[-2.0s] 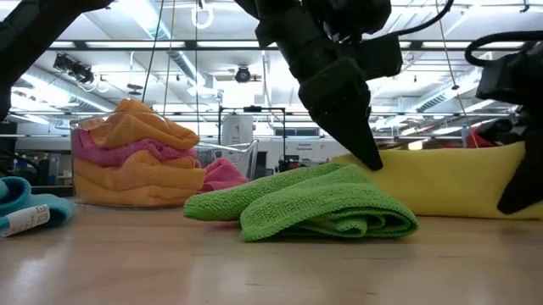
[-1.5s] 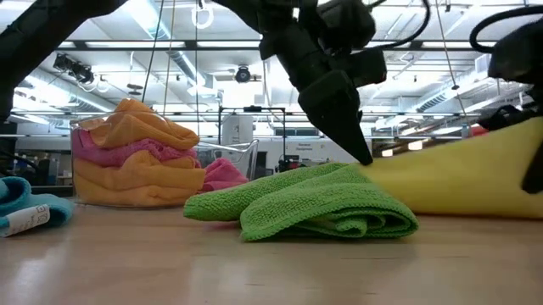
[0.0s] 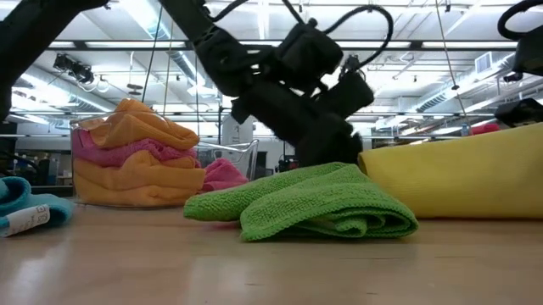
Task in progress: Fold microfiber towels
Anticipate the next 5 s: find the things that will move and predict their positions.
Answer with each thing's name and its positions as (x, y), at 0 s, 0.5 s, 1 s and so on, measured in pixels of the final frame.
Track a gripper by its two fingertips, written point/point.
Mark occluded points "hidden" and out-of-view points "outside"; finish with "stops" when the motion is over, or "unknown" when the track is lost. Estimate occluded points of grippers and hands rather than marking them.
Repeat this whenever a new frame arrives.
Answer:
yellow microfiber towel: (468, 175) (463, 172) (458, 168) (455, 170) (453, 171) (448, 171) (433, 173) (417, 175) (409, 176) (408, 178) (405, 183)
robot's left gripper: (399, 191)/(400, 193) (388, 205)/(391, 209) (386, 204)/(388, 208) (383, 199)/(385, 204) (362, 180)/(363, 186) (363, 208)/(364, 212) (362, 209)/(363, 213) (362, 210)/(362, 213) (362, 210)/(362, 213) (356, 208)/(357, 211) (357, 207)/(358, 209)
robot's right gripper: outside outside (520, 169)/(519, 169) (491, 171)/(490, 171) (497, 173)/(495, 173) (495, 163)/(493, 163) (462, 163)/(461, 163) (440, 176)/(439, 175) (434, 169)/(430, 165) (416, 121)/(408, 123) (411, 162)/(399, 163)

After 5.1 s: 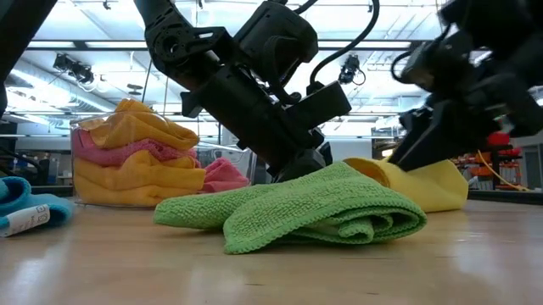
yellow microfiber towel: (404, 185) (390, 191) (391, 193) (392, 194) (399, 194) (404, 194) (404, 194) (407, 198) stops
robot's left gripper: (357, 206)/(358, 209) (356, 207)/(357, 209) (357, 169)/(358, 171) (374, 168)/(384, 174) (344, 197)/(351, 206) (337, 196)/(342, 204) (366, 143)/(376, 144) (354, 194)/(364, 200) (350, 200)/(359, 205) (350, 201)/(359, 206) (348, 203)/(357, 209)
robot's right gripper: (402, 168)/(389, 168) (365, 197)/(362, 193) (366, 200)/(364, 196) (366, 199)/(364, 196) (368, 201)/(367, 198) (372, 152)/(369, 153) (387, 167)/(386, 164) (409, 185)/(410, 177) (425, 185)/(428, 179) (407, 177)/(400, 175) (427, 206)/(419, 207)

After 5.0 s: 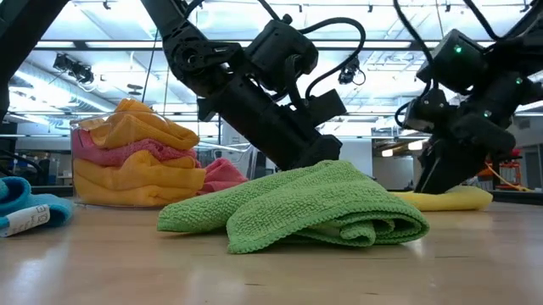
yellow microfiber towel: (410, 199) (413, 200) (415, 200) (413, 199) (411, 199) (385, 199) (367, 200) stops
robot's left gripper: (348, 203)/(357, 209) (346, 206)/(354, 212) (345, 207)/(353, 213) (338, 196)/(345, 201) (333, 174)/(342, 181) (318, 186)/(326, 194) (332, 195)/(336, 201) stops
robot's right gripper: (427, 206)/(419, 207) (461, 192)/(453, 193) (466, 208)/(460, 205) (422, 161)/(419, 160) (461, 161)/(437, 166) (458, 213)/(442, 210) (405, 199)/(400, 186) (435, 195)/(421, 185) (417, 196)/(391, 173) (378, 215)/(360, 189) (381, 223)/(378, 220)

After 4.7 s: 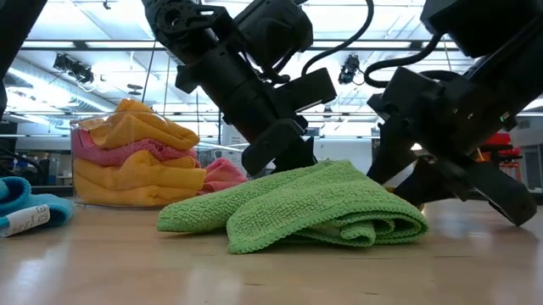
yellow microfiber towel: (365, 200) (367, 199) (386, 188) (405, 176) (445, 174) (437, 176) (414, 186) (411, 190) (411, 194) stops
green microfiber towel: (301, 208) (301, 208) (298, 212) (295, 217) (295, 219) (299, 219) (299, 219) (299, 219) (295, 220) stops
robot's left gripper: (335, 197)/(337, 202) (339, 182)/(339, 187) (360, 161)/(364, 165) (371, 194)/(374, 199) (386, 173)/(391, 177) (381, 207)/(384, 212) (379, 210)/(382, 214) (378, 211)/(381, 216) (378, 212)/(381, 217) (373, 194)/(374, 198) (389, 162)/(393, 167)
robot's right gripper: (383, 222)/(367, 202) (382, 211)/(381, 210) (407, 179)/(407, 178) (432, 163)/(429, 163) (500, 138)/(496, 138) (452, 133)/(449, 133) (400, 166)/(398, 166) (393, 181)/(385, 180) (395, 204)/(381, 201) stops

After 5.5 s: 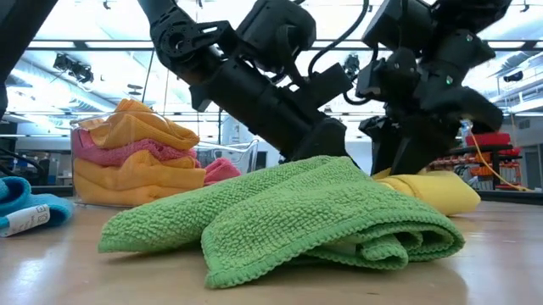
yellow microfiber towel: (412, 194) (410, 186) (410, 187) (409, 192) (406, 197) (405, 197) (404, 197) (404, 198) (401, 196) (389, 189) (381, 189)
robot's left gripper: (365, 182)/(371, 186) (360, 189)/(365, 193) (361, 189)/(366, 193) (361, 188)/(366, 193) (377, 137)/(382, 139) (392, 143)/(396, 146) (386, 139)/(393, 137) (385, 149)/(395, 146) (379, 182)/(388, 183) (354, 202)/(362, 205) (343, 204)/(349, 207)
robot's right gripper: (392, 186)/(375, 185) (397, 120)/(376, 128) (403, 161)/(383, 163) (404, 185)/(382, 183) (404, 206)/(384, 201) (401, 204)/(382, 200) (400, 203)/(379, 197) (402, 205)/(379, 197) (401, 203)/(377, 195) (442, 156)/(402, 146) (450, 208)/(402, 176)

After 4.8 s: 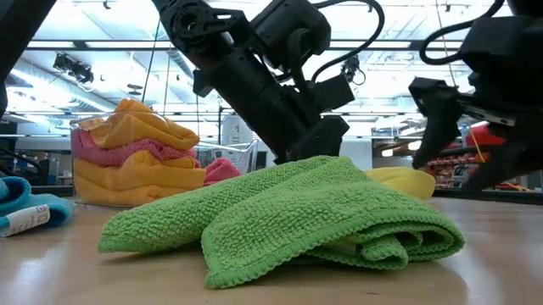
yellow microfiber towel: (382, 189) (379, 189) (378, 187) (364, 172) (354, 161) (347, 157) (346, 156) (328, 149) (283, 135) (238, 120) (210, 112)
robot's left gripper: (346, 202)/(353, 206) (342, 205)/(348, 208) (342, 205)/(348, 208) (348, 145)/(352, 146) (342, 123)/(357, 131) (339, 152)/(355, 165) (335, 159)/(346, 167) (326, 158)/(327, 159) (273, 103)/(274, 104) (226, 81)/(226, 84) (208, 120)/(206, 123)
robot's right gripper: (463, 191)/(415, 168) (416, 215)/(379, 174) (392, 213)/(362, 179) (375, 195)/(372, 191) (368, 161)/(367, 159) (364, 157)/(363, 155) (361, 155)/(359, 151) (365, 160)/(359, 150) (384, 127)/(375, 118) (385, 140)/(376, 130) (384, 141)/(375, 131)

